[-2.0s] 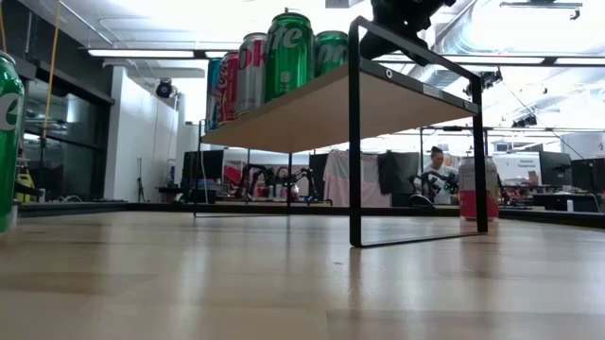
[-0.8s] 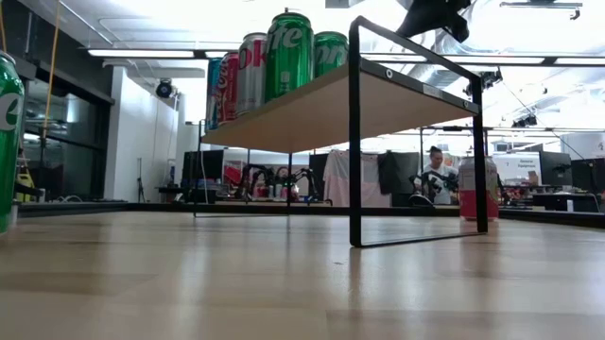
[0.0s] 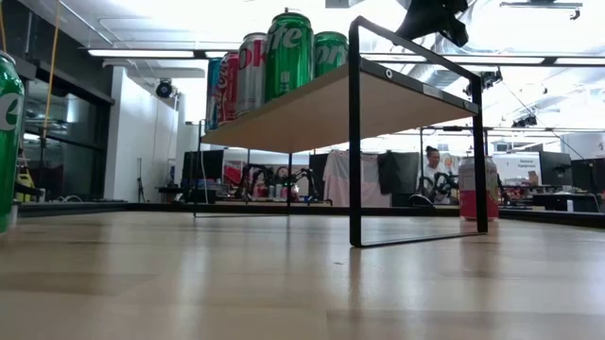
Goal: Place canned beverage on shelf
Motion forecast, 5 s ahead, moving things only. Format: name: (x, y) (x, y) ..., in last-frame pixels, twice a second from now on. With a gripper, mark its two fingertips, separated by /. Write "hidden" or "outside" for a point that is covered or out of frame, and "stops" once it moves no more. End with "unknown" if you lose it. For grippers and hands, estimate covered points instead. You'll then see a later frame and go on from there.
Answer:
green Sprite can: (5, 142) (5, 142) (5, 142) (5, 142) (5, 142) (5, 142) (5, 142) (29, 81) (53, 21) hidden hidden
robot's right gripper: (392, 43)/(393, 43) (394, 47)/(394, 47) (402, 55)/(402, 55) (420, 74)/(420, 74) (434, 107)/(434, 107) (436, 112)/(436, 112) (436, 112)/(436, 112) (436, 112)/(436, 112) (369, 16)/(370, 19) outside outside

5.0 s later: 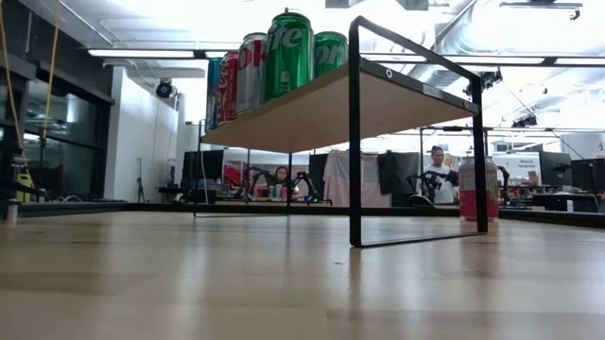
green Sprite can: hidden hidden hidden (435, 2) (408, 5) (392, 25) (393, 46) (392, 52) (395, 52) (398, 52) (400, 51)
robot's right gripper: outside outside outside outside outside (370, 33)/(382, 66) (368, 52)/(380, 81) (363, 65)/(376, 94) (364, 68)/(376, 96) (376, 48)/(385, 80) (377, 47)/(387, 80)

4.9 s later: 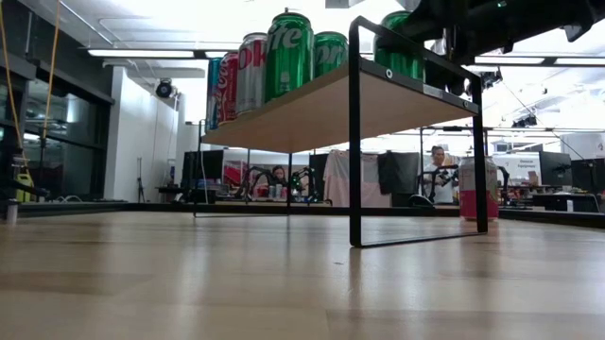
green Sprite can: (400, 51) (401, 51) (402, 48) (403, 47) (403, 47) (403, 47) (397, 51) (379, 64) (370, 71) stops
robot's right gripper: (377, 46)/(387, 80) (377, 47)/(387, 82) (390, 32)/(391, 75) outside/(436, 54) outside/(450, 4) outside/(445, 4) (412, 52)/(412, 52) (388, 64)/(388, 64) (373, 77)/(373, 77) (377, 28)/(377, 28) outside

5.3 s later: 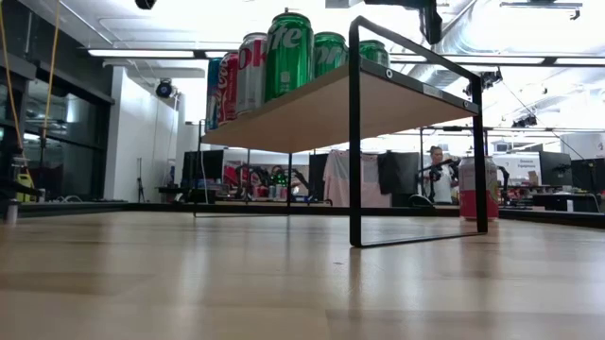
robot's right gripper: outside outside (372, 15)/(372, 15) (373, 18)/(373, 18) (374, 22)/(374, 22) (375, 26)/(375, 26) (377, 29)/(377, 29) (379, 34)/(379, 34) (378, 17)/(378, 17) outside outside

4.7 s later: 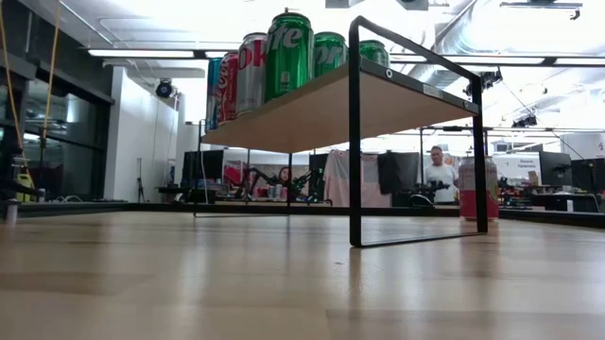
pink and white can: hidden hidden (318, 1) hidden hidden hidden (455, 1) hidden hidden hidden hidden

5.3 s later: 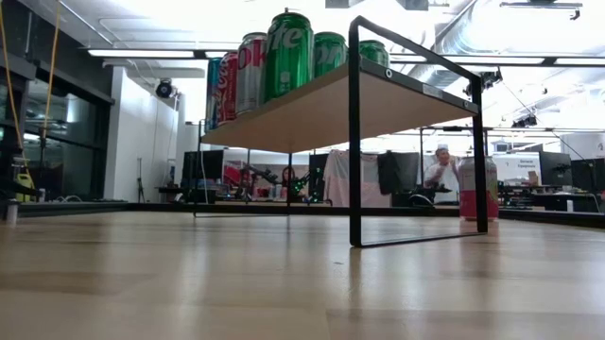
pink and white can: hidden hidden hidden hidden hidden hidden hidden hidden hidden (399, 3) (352, 8)
robot's right gripper: outside outside outside outside outside outside outside outside outside outside/(366, 2) outside/(326, 36)

